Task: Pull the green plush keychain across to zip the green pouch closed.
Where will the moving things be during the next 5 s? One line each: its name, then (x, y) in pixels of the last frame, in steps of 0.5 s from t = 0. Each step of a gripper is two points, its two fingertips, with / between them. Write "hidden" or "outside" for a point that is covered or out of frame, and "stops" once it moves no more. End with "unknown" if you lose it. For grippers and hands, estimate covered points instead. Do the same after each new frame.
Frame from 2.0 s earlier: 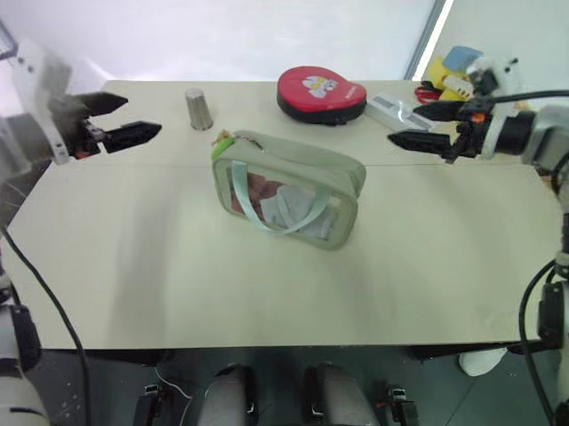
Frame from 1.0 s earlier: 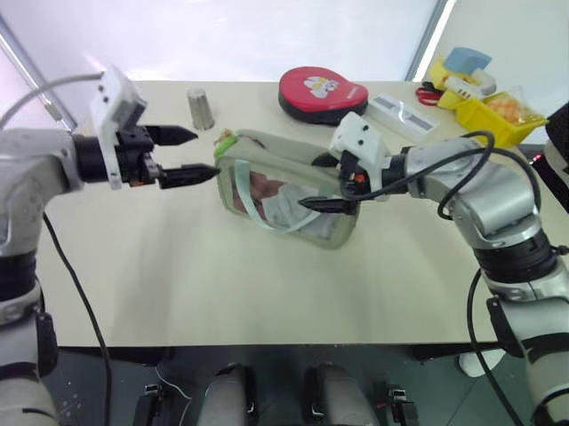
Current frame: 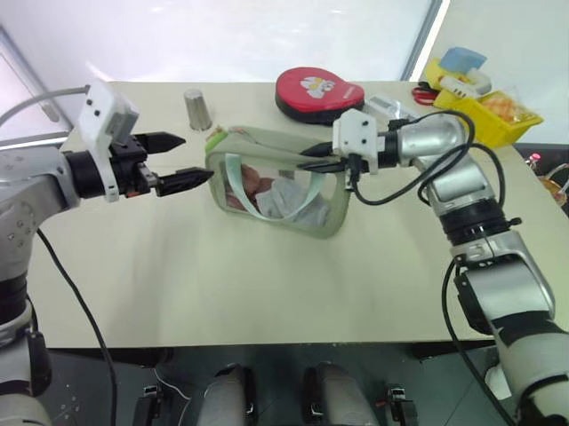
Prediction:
green zippered pouch: (277, 181) (280, 184) (269, 187) (273, 193) (267, 195) (261, 198) stops
green plush keychain: (216, 140) (216, 146) (196, 160) (199, 176) (190, 179) (184, 163) (185, 151) (193, 155) stops
left gripper: (186, 141)/(214, 172) (186, 141)/(214, 172) (182, 135)/(211, 168) (176, 140)/(204, 171) (157, 157)/(184, 183) (169, 168)/(187, 187) (185, 165)/(186, 171) (180, 142)/(184, 149) (152, 130)/(171, 149) (166, 131)/(181, 152) (176, 142)/(184, 155)
right gripper: (300, 154)/(297, 166) (304, 164)/(300, 175) (298, 164)/(295, 174) (324, 153)/(323, 180) (334, 171)/(330, 184) (331, 182)/(327, 191) (331, 182)/(326, 191) (330, 181)/(325, 190) (332, 182)/(328, 191) stops

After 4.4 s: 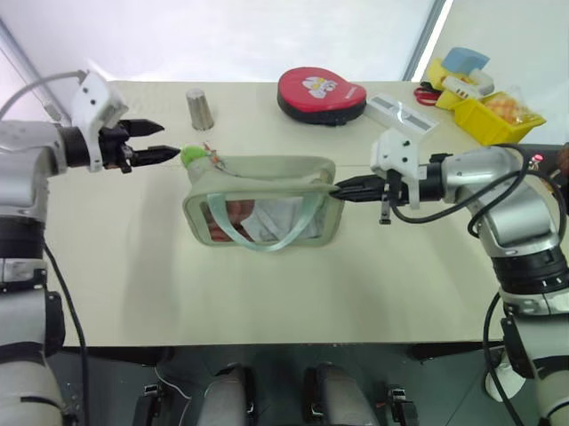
green plush keychain: (196, 156) (197, 156) (198, 155) (198, 154) (196, 157) (196, 158) (198, 156) (200, 154) (206, 146) (221, 147) (233, 155)
left gripper: (164, 129)/(180, 151) (174, 140)/(184, 155) (184, 151)/(187, 158) (186, 151)/(186, 155) (176, 141)/(188, 162) (169, 133)/(188, 165) (175, 130)/(192, 162) (188, 144)/(195, 159) (194, 140)/(196, 147) (208, 140)/(209, 148) (222, 152)/(225, 183)

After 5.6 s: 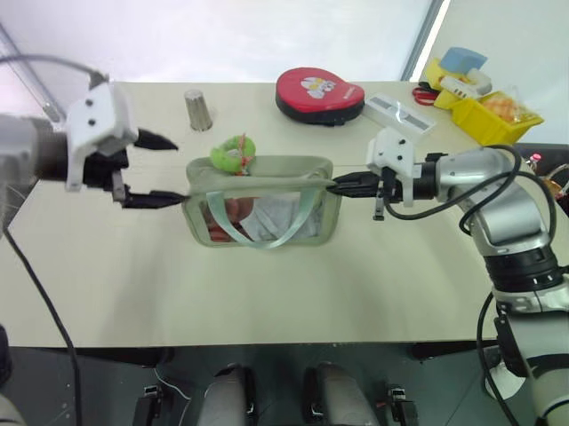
green plush keychain: (233, 154) (233, 153) (233, 153) (234, 155) (235, 156) (235, 155) (267, 130) (356, 135) (351, 201) (351, 214) (349, 218)
left gripper: (179, 148)/(190, 198) (188, 172)/(195, 194) (194, 186)/(198, 191) (195, 189)/(198, 195) stops
right gripper: (331, 180)/(326, 189) (331, 181)/(326, 190) (324, 180)/(319, 190) (289, 164)/(285, 172) (255, 148)/(252, 154) (244, 152)/(241, 156) (278, 124)/(276, 130) (368, 134)/(365, 138) (353, 200)/(351, 205) (354, 214)/(351, 218) (348, 218)/(345, 224)

